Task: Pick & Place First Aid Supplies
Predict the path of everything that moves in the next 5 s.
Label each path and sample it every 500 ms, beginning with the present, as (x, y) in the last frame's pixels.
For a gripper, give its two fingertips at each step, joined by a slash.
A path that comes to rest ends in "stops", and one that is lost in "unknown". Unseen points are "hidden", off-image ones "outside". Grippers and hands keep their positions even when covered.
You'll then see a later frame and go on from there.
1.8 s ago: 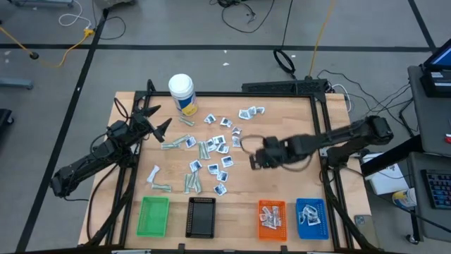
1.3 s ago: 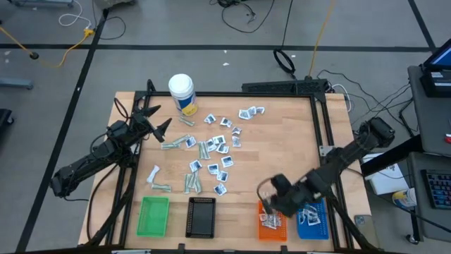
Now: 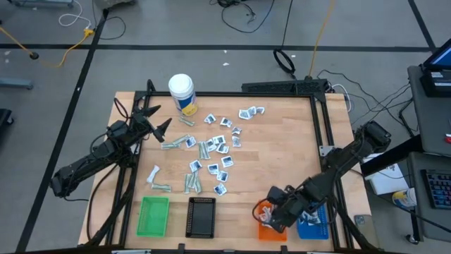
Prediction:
robot's left gripper: (162, 106)/(172, 118) (162, 106)/(172, 118) (162, 106)/(172, 118) (159, 103)/(169, 116) (166, 106)/(178, 116) (173, 115)/(186, 124) (178, 127)/(194, 133) (179, 138)/(196, 140) (182, 143)/(198, 142) (184, 146)/(200, 147) (187, 142)/(203, 141)
robot's right gripper: (271, 218)/(274, 211) (240, 182)/(243, 171) (224, 164)/(225, 154) (225, 145)/(227, 134) (245, 102)/(250, 91) (257, 97)/(261, 86) (256, 101)/(260, 88) stops

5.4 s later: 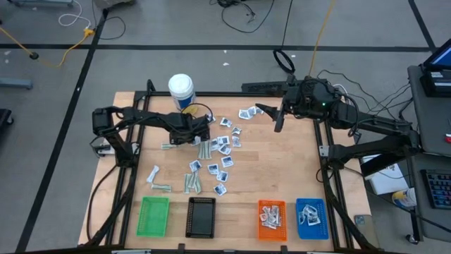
blue and white square packet: (195, 140) (196, 140) (198, 141) (198, 138) (198, 131) (204, 123) (215, 120) (225, 122) (226, 125) (242, 136) (269, 161)
robot's left gripper: (187, 141)/(202, 138) (192, 140)/(197, 139) (195, 140)/(195, 140) (195, 137)/(196, 137) (192, 128)/(192, 128) (202, 118)/(202, 118) (210, 114)/(210, 114) (223, 119)/(223, 119) (223, 123)/(223, 123) (218, 121)/(221, 126) (218, 122)/(223, 130)
robot's right gripper: (256, 103)/(259, 90) (255, 104)/(259, 92) (255, 104)/(259, 91) (255, 104)/(259, 91) (254, 104)/(257, 93) (239, 117)/(243, 111) (225, 123)/(229, 118) (225, 123)/(228, 119) (227, 122)/(228, 122) (246, 133)/(246, 133) (283, 152)/(283, 152)

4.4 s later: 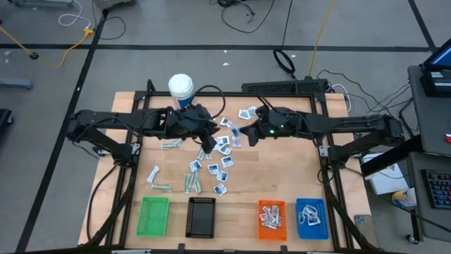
blue and white square packet: (236, 131) (264, 156) (291, 181) (295, 211) (304, 219) (307, 224) stops
robot's left gripper: (218, 123)/(221, 127) (219, 122)/(223, 130) (219, 124)/(223, 132) (220, 132)/(223, 138) (220, 131)/(223, 139) (219, 134)/(222, 140) (198, 143)/(202, 147) (190, 145)/(194, 149) (186, 149)/(192, 154) (186, 154)/(196, 162) (192, 161)/(200, 167)
robot's right gripper: (239, 129)/(239, 129) (279, 149)/(279, 149) (293, 176)/(293, 176) (296, 205)/(296, 205) (313, 214)/(313, 214) (312, 217)/(320, 213) (292, 186)/(300, 177) (261, 150)/(266, 138) (252, 134)/(257, 121) (252, 133)/(257, 118) (255, 132)/(259, 117)

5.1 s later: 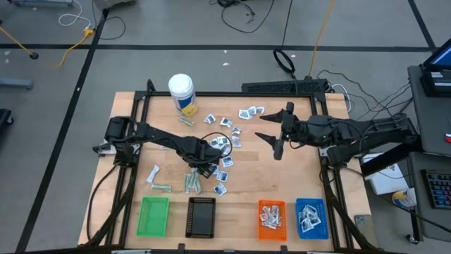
blue and white square packet: (195, 166) (196, 167) (195, 167) hidden (216, 138) (221, 132) (224, 135) (227, 138) (228, 138) hidden hidden
robot's left gripper: (193, 162)/(200, 168) (195, 166)/(199, 169) (197, 159)/(197, 159) (206, 141)/(206, 141) (222, 132)/(222, 132) (225, 128)/(225, 128) (225, 128)/(225, 128) (231, 133)/(231, 133) (231, 133)/(231, 133) (229, 131)/(229, 138) (226, 134)/(224, 145)
robot's right gripper: (255, 131)/(260, 116) (257, 130)/(262, 115) (257, 129)/(262, 115) (257, 129)/(262, 115) (255, 136)/(258, 122) (236, 140)/(238, 126) (227, 134)/(229, 121) (225, 137)/(227, 126) (226, 134)/(226, 130) (235, 139)/(235, 139) (268, 162)/(268, 162)

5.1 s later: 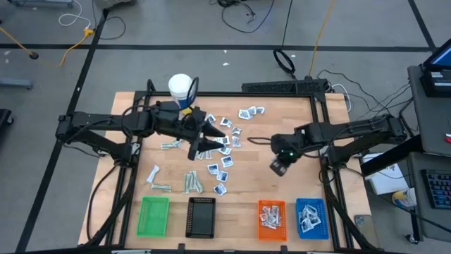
robot's left gripper: (226, 136)/(224, 146) (225, 138)/(223, 147) (225, 139)/(223, 149) (225, 138)/(223, 147) (225, 139)/(223, 148) (219, 143)/(219, 152) (206, 150)/(208, 159) (204, 154)/(208, 163) (209, 159)/(213, 169) (207, 165)/(212, 174) (210, 165)/(214, 174)
robot's right gripper: (278, 163)/(278, 163) (299, 179)/(299, 179) (315, 203)/(315, 203) (313, 217)/(313, 217) (311, 220)/(317, 215) (285, 194)/(293, 184) (254, 166)/(259, 154) (251, 153)/(256, 140) (256, 142)/(261, 129) stops

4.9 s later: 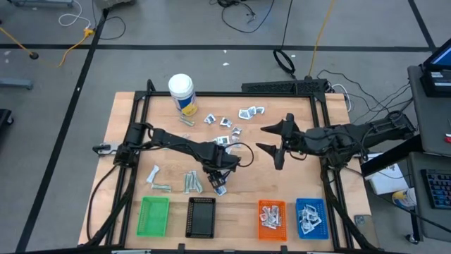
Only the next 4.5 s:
robot's left gripper: (209, 166)/(214, 175) (210, 169)/(212, 173) (209, 173)/(209, 174) (208, 169)/(208, 170) (209, 166)/(207, 175) (214, 166)/(210, 176) (209, 171)/(205, 179) (208, 176)/(208, 176) (222, 176)/(222, 176) (222, 163)/(222, 163)
robot's right gripper: (256, 142)/(261, 128) (255, 140)/(260, 126) (255, 140)/(260, 126) (255, 140)/(260, 125) (254, 135)/(260, 121) (254, 135)/(260, 121) (254, 135)/(260, 121) (254, 135)/(260, 121) (254, 131)/(260, 118) (254, 130)/(260, 117)

